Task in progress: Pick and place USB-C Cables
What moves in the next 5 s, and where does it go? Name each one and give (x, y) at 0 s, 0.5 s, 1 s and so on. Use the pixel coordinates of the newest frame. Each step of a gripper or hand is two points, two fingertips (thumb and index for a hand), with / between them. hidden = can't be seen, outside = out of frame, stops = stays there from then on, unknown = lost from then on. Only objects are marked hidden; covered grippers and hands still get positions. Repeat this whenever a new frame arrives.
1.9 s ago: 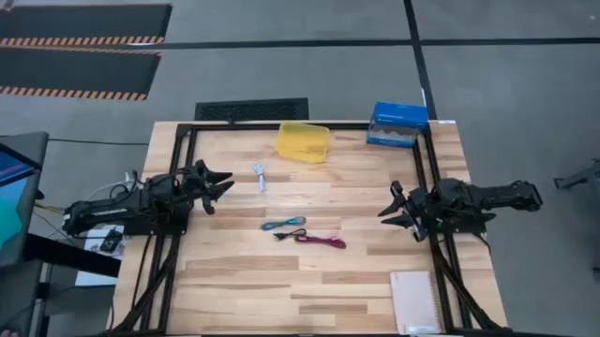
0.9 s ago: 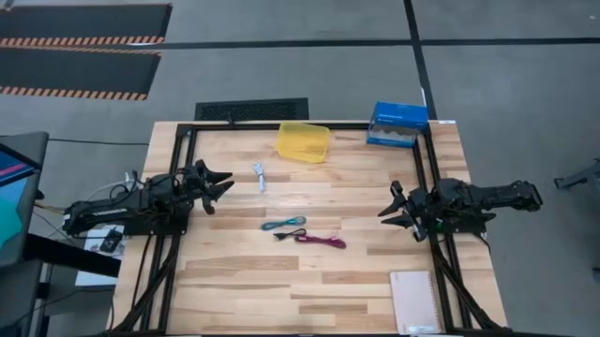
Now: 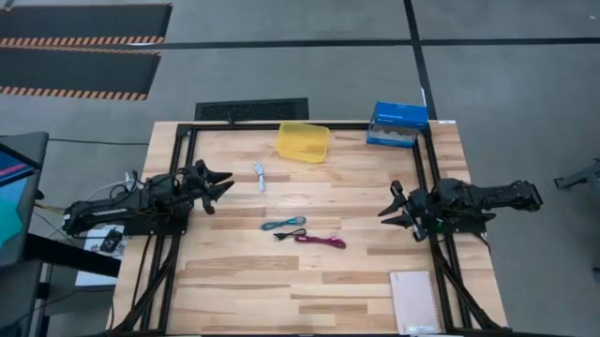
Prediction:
robot's left gripper: (233, 175)/(234, 182) (232, 175)/(234, 182) (232, 174)/(234, 181) (232, 174)/(234, 181) (232, 174)/(234, 180) (229, 167)/(232, 173) (239, 186)/(240, 198) (238, 170)/(249, 177) (244, 174)/(257, 179) (253, 177)/(266, 182) (255, 177)/(266, 181)
robot's right gripper: (383, 222)/(379, 215) (383, 221)/(379, 214) (384, 221)/(380, 213) (385, 218)/(381, 211) (388, 215)/(384, 209) (388, 206)/(383, 201) (384, 189)/(381, 185) stops

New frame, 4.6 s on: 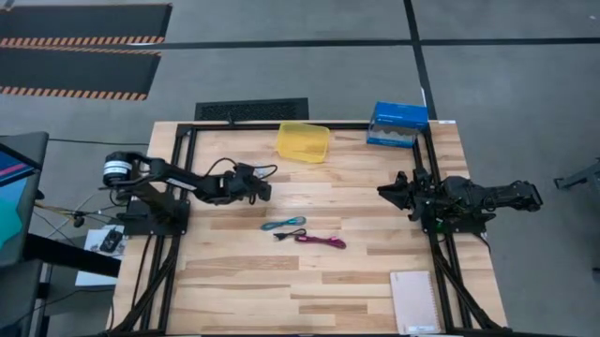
white coiled cable: (260, 177) (260, 177) (261, 176) (262, 175) (270, 161) (283, 140) (295, 125) (300, 132) (295, 139) (288, 145) (285, 149)
yellow plastic container: (303, 142) (303, 142) (303, 142) (303, 142) (303, 142) (303, 142) (303, 142) (303, 142) (300, 143) (295, 145) (292, 148)
human hand: outside outside outside outside outside outside outside (264, 324)/(266, 314) (261, 328)/(262, 318) (255, 333)/(256, 325) outside
robot's left gripper: (255, 178)/(268, 182) (255, 177)/(265, 180) (261, 181)/(262, 181) (264, 183)/(264, 183) (270, 170)/(270, 170) (278, 139)/(278, 139) (289, 126)/(289, 127) (294, 132)/(294, 133) (292, 139)/(292, 140) (280, 148)/(280, 149) (279, 157)/(279, 158)

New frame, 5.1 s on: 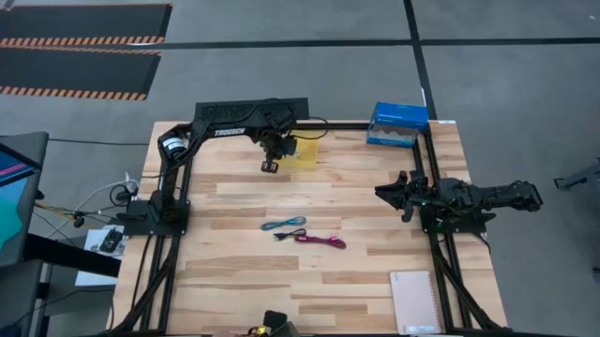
robot's left gripper: (280, 156)/(280, 156) (288, 146)/(288, 147) (285, 150)/(285, 150) (283, 153)/(283, 153) (282, 153)/(282, 156) (285, 148)/(284, 157) (289, 135)/(289, 147) (296, 129)/(296, 141) (301, 158)/(295, 173) (290, 198)/(286, 212) (272, 207)/(274, 223)
robot's right gripper: (376, 192)/(376, 188) (376, 192)/(376, 188) (376, 192)/(376, 188) (376, 192)/(376, 187) (376, 192)/(376, 187) (376, 192)/(376, 187) (376, 192)/(376, 188) (376, 193)/(376, 189) (379, 202)/(377, 199) (379, 200)/(377, 195) (377, 204)/(376, 200)

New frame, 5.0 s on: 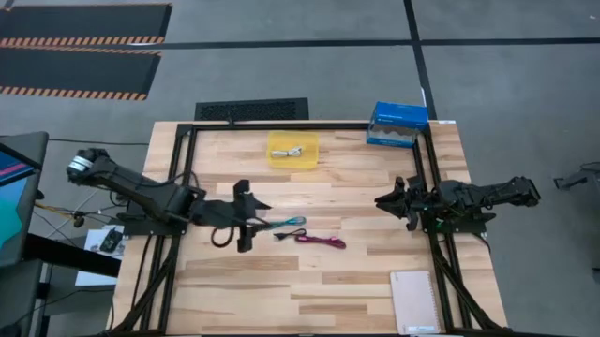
teal coiled cable: (283, 223) (283, 223) (283, 223) (283, 223) (283, 223) (284, 223) (286, 223) (282, 215) (279, 212) (280, 197) (288, 188)
robot's left gripper: (272, 207)/(274, 223) (271, 206)/(275, 220) (278, 212)/(282, 225) (279, 214)/(282, 227) (277, 214)/(280, 227) (278, 220)/(279, 226) (279, 223)/(280, 223) (279, 217)/(279, 217) (274, 215)/(274, 215) (274, 200)/(274, 200) (280, 191)/(280, 191)

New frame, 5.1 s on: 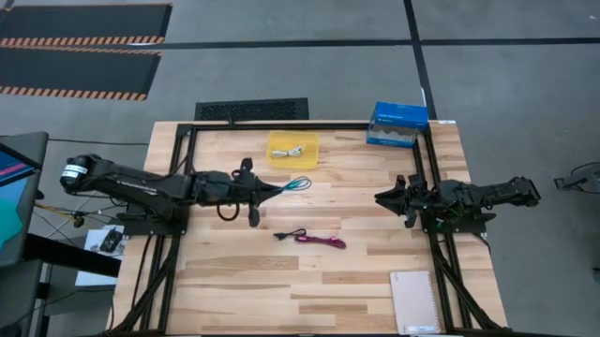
teal coiled cable: (290, 186) (290, 186) (287, 170) (284, 147) (289, 137) (298, 139) (292, 150) (289, 152) (291, 148) (293, 145) (294, 144)
robot's left gripper: (281, 189)/(281, 189) (281, 189)/(281, 189) (279, 173)/(279, 173) (273, 149)/(273, 150) (285, 133)/(285, 133) (293, 140)/(293, 140) (289, 149)/(289, 149) (286, 150)/(286, 150) (287, 149)/(287, 149) stops

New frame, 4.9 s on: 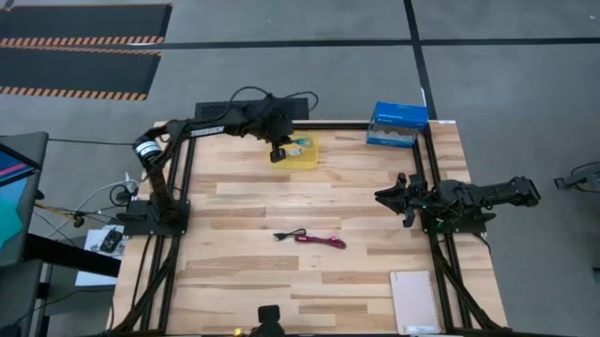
robot's left gripper: (291, 141)/(291, 141) (292, 153)/(292, 153) (291, 155)/(291, 155) (288, 151)/(289, 155) (290, 145)/(291, 152) (290, 137)/(292, 146) (297, 112)/(299, 121) (318, 100)/(319, 102) (294, 104)/(294, 104) (298, 140)/(298, 140) (300, 194)/(300, 194)

